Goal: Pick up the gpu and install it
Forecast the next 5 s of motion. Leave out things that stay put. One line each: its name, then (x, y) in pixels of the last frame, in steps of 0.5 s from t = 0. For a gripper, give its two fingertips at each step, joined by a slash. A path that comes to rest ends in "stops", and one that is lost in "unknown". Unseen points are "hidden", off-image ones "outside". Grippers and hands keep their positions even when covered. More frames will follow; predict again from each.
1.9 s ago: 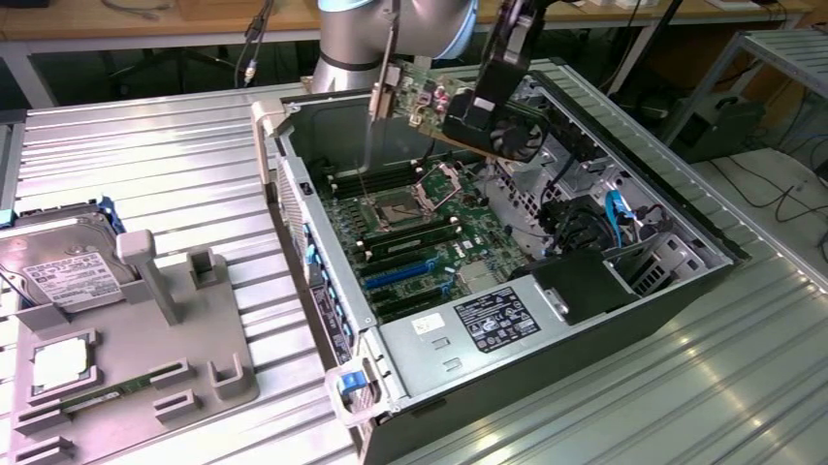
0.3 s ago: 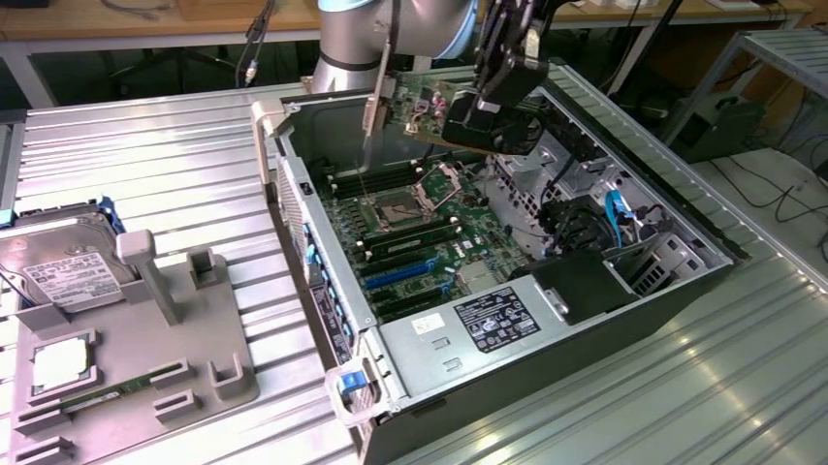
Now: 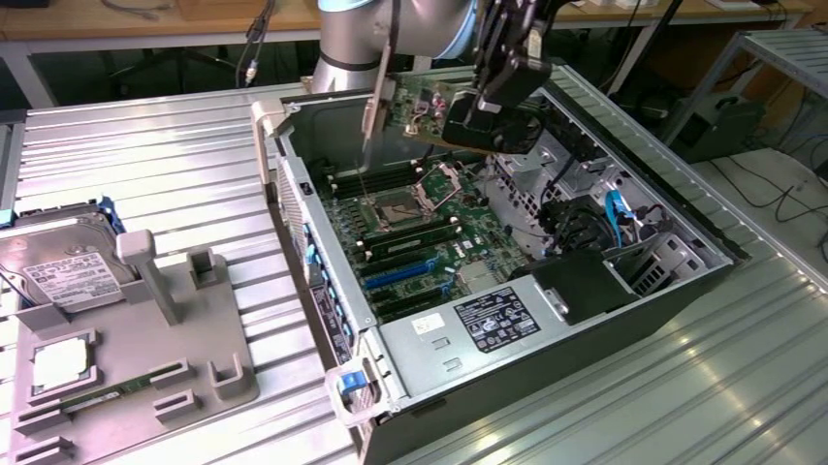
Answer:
graphics card: (454, 112) (453, 114) (453, 115) (454, 116) (456, 119) (459, 123) (462, 127) (462, 129) (462, 132) (461, 134) (459, 139)
gripper: (474, 115)/(476, 127) (473, 115)/(477, 127) (472, 115)/(477, 128) (471, 116)/(477, 128) (473, 118)/(480, 130) (477, 119)/(485, 131) (480, 120)/(488, 132) (479, 124)/(487, 136) (480, 126)/(488, 138) (478, 129)/(486, 141) (476, 135)/(484, 147)

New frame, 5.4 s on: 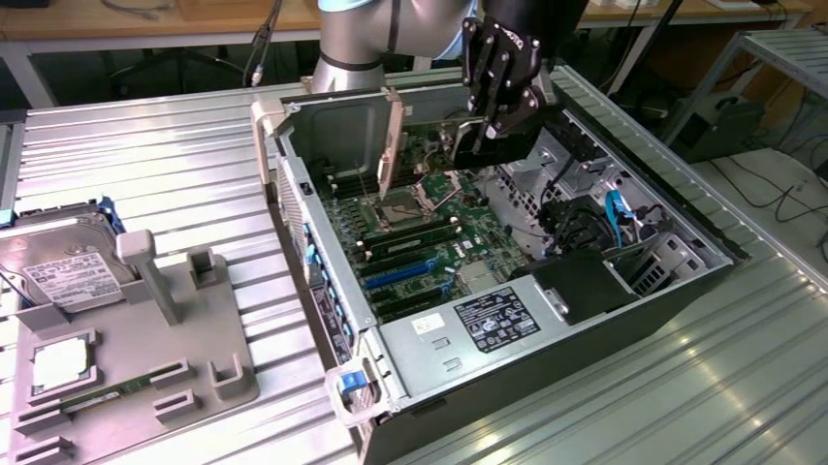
graphics card: (458, 143) (456, 147) (455, 151) (453, 155) (452, 159) (450, 164) (449, 169) (448, 173) (447, 177) stops
gripper: (475, 138)/(482, 150) (472, 141)/(480, 153) (471, 145)/(479, 156) (470, 146)/(478, 158) (468, 152)/(476, 163) (466, 157)/(474, 168) (465, 161)/(473, 173) (463, 167)/(471, 178) (461, 172)/(469, 183) stops

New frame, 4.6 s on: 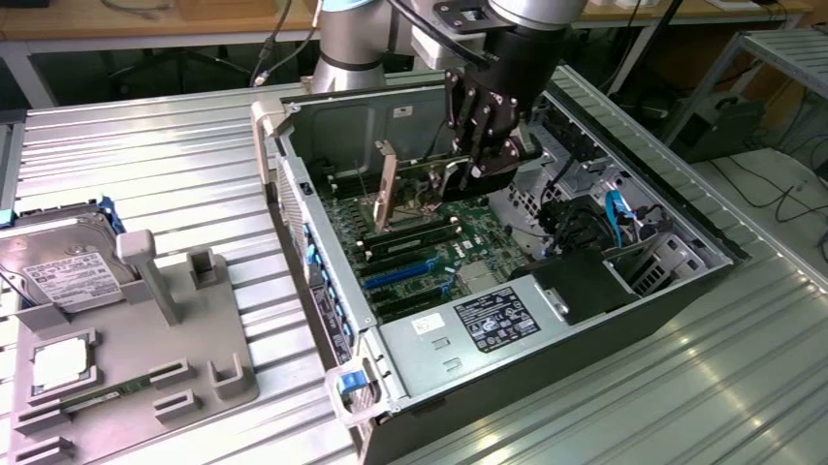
graphics card: (445, 181) (445, 183) (444, 185) (443, 189) (440, 195) (437, 200) (434, 204) (431, 208) (429, 211) stops
gripper: (461, 174)/(468, 185) (460, 175)/(468, 187) (459, 177)/(466, 189) (457, 182)/(465, 193) (455, 188)/(462, 199) (453, 193)/(460, 204) (450, 197)/(458, 209) (446, 201)/(454, 213) (446, 203)/(453, 214) stops

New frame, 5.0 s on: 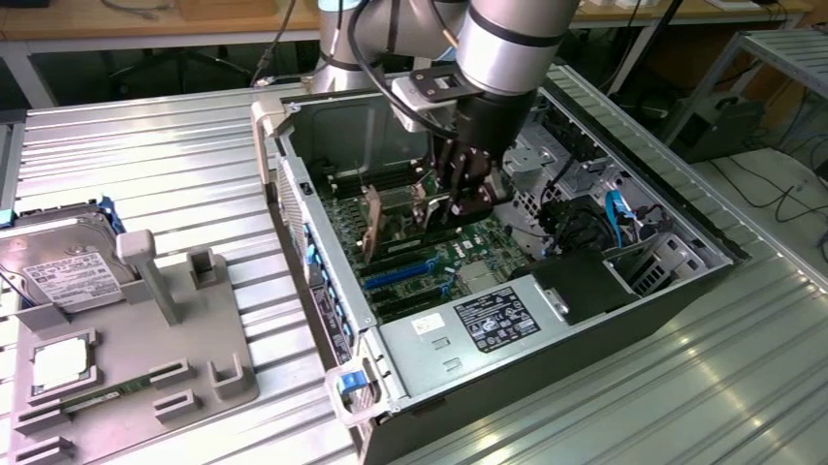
graphics card: (426, 216) (425, 218) (423, 221) (421, 223) (418, 226) (415, 228) (413, 230) (411, 231) (410, 234) stops
gripper: (443, 208)/(450, 219) (442, 210)/(449, 222) (441, 212)/(447, 223) (439, 214)/(445, 225) (434, 217)/(441, 228) (432, 220)/(438, 231) (430, 223)/(437, 234) stops

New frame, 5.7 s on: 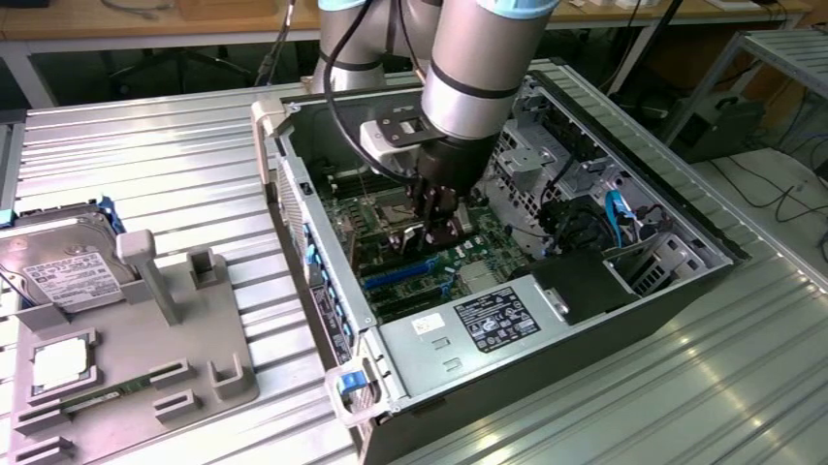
graphics card: (405, 243) (400, 253) (400, 254) (399, 255) stops
gripper: (419, 235)/(425, 246) (414, 244)/(420, 255) (414, 244)/(420, 256) (413, 245)/(419, 256) stops

